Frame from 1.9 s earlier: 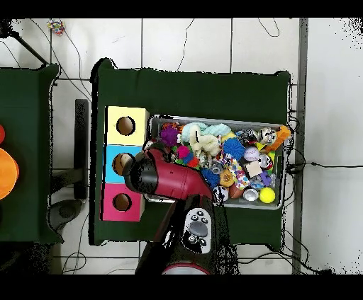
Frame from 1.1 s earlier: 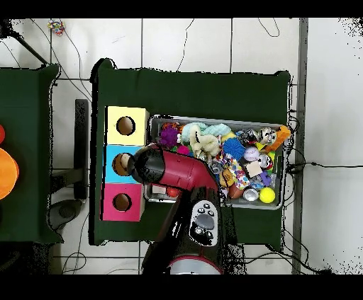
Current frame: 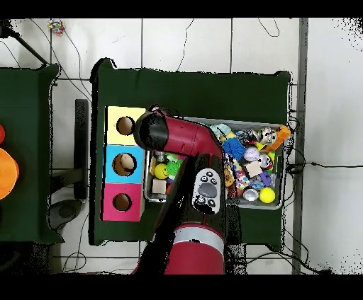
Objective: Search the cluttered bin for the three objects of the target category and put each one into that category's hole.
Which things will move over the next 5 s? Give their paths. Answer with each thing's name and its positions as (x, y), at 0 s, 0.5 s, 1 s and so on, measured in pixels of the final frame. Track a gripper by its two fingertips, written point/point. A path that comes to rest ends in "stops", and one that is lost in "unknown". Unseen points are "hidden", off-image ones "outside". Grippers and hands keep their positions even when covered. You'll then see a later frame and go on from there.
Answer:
gripper: (172, 114)/(172, 114) (172, 110)/(172, 110) (174, 111)/(174, 111) (174, 111)/(174, 111) (174, 110)/(174, 110) (173, 110)/(173, 110) (173, 108)/(173, 108) (173, 107)/(173, 107) (172, 110)/(172, 110) (173, 122)/(173, 122) (171, 130)/(171, 130)

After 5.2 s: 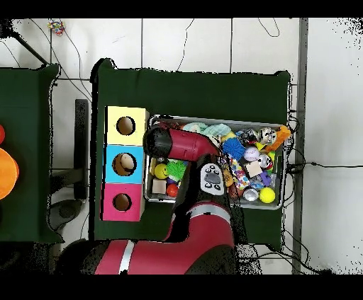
gripper: (170, 128)/(170, 128) (169, 127)/(169, 127) (168, 125)/(168, 125) (163, 123)/(172, 127) (163, 123)/(172, 127) (163, 123)/(173, 126) (164, 123)/(174, 125) (168, 123)/(177, 125) (178, 124)/(187, 126) stops

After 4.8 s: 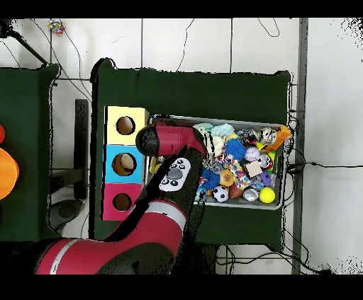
gripper: (180, 124)/(190, 127) (180, 124)/(189, 128) (180, 124)/(188, 128) (183, 125)/(183, 125) (182, 125)/(182, 125) (178, 125)/(178, 125) (174, 117)/(174, 117) (172, 112)/(172, 112) (171, 107)/(171, 107) (169, 110)/(169, 110) (163, 106)/(163, 106)

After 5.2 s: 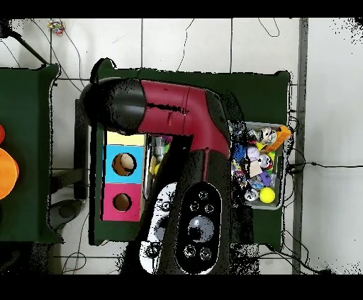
gripper: (157, 102)/(157, 102) (142, 100)/(142, 100) (135, 101)/(135, 101) (136, 102)/(136, 102) (136, 108)/(136, 108) (135, 121)/(135, 121) (125, 139)/(125, 139) (111, 159)/(111, 159) (120, 171)/(120, 171) (135, 175)/(135, 175) (137, 178)/(137, 178)

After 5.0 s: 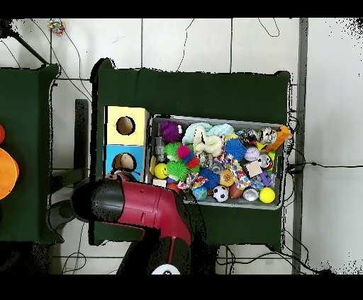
crumpled orange-red wrapper: hidden hidden (129, 191) (132, 189) (134, 187) (133, 188) (121, 200) (117, 203) (120, 204) (122, 205) (123, 204)
gripper: (137, 178)/(137, 178) (130, 180)/(130, 180) (123, 183)/(123, 183) (128, 177)/(128, 177) (132, 171)/(132, 171) (133, 170)/(133, 170) (119, 185)/(119, 185) (112, 192)/(112, 192) (116, 193)/(116, 193) (121, 195)/(121, 195) (122, 195)/(122, 195)

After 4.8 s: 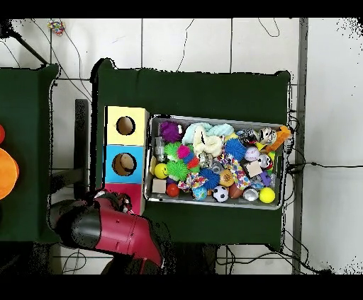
gripper: (122, 195)/(122, 195) (122, 192)/(122, 192) (124, 187)/(124, 187) (122, 185)/(126, 189) (120, 185)/(130, 192) (119, 188)/(128, 195) (110, 189)/(120, 195) (105, 183)/(115, 190) (106, 182)/(116, 189) (108, 180)/(118, 187) (109, 165)/(120, 173)

